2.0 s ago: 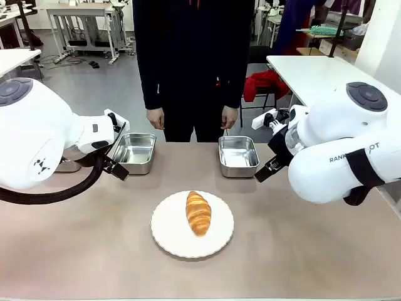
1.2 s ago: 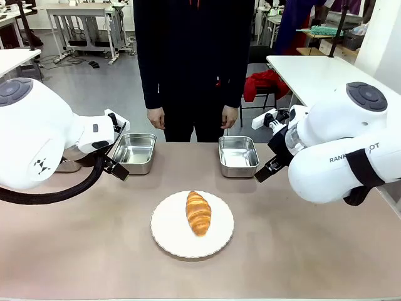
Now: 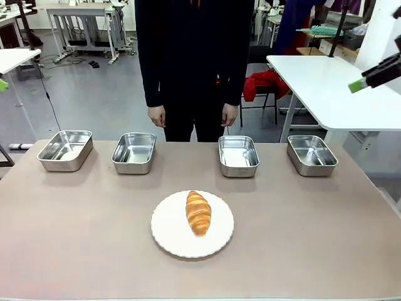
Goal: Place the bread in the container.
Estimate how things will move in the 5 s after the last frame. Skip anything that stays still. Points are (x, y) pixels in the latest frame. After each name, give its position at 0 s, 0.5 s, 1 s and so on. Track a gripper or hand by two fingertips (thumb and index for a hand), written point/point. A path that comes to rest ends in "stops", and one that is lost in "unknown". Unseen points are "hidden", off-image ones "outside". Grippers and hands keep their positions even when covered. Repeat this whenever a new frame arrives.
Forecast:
robot's left gripper: (11, 90)/(6, 80) outside outside outside outside stops
robot's right gripper: (360, 78)/(347, 88) (366, 89)/(353, 98) (370, 83)/(357, 92) (380, 73)/(369, 82) (374, 67)/(363, 76) (372, 65)/(358, 74) stops

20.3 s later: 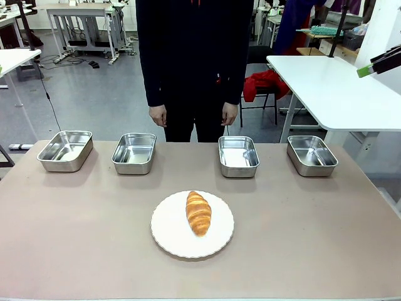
hand on the left: (165, 123)/(165, 126) (165, 123)/(165, 126) (165, 122)/(165, 125) (165, 123)/(165, 126) (163, 124)/(162, 128) (116, 124)/(101, 126) (102, 126)/(84, 130) stops
hand on the right: (224, 121)/(223, 125) (224, 121)/(223, 125) (224, 121)/(223, 125) (224, 121)/(223, 125) (224, 121)/(223, 125) (225, 121)/(224, 125) (231, 120)/(230, 124) (243, 117)/(241, 121) (246, 116)/(243, 119) (231, 118)/(228, 121) (223, 120)/(221, 124)
robot's left gripper: outside outside outside outside outside outside outside outside outside outside (74, 68)/(62, 64)

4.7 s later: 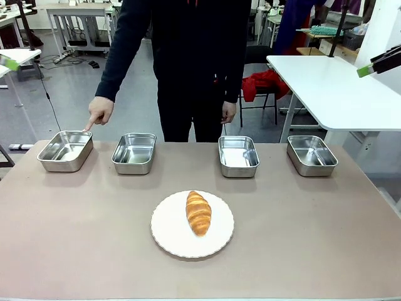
robot's left gripper: (16, 67)/(10, 60) (113, 88)/(98, 84) (155, 136)/(132, 132) (156, 135)/(132, 131) (177, 140)/(151, 136) (205, 169)/(174, 168) (212, 189)/(180, 191) (214, 202)/(182, 204) (214, 213)/(182, 216) (215, 218)/(183, 219) (210, 217)/(187, 218)

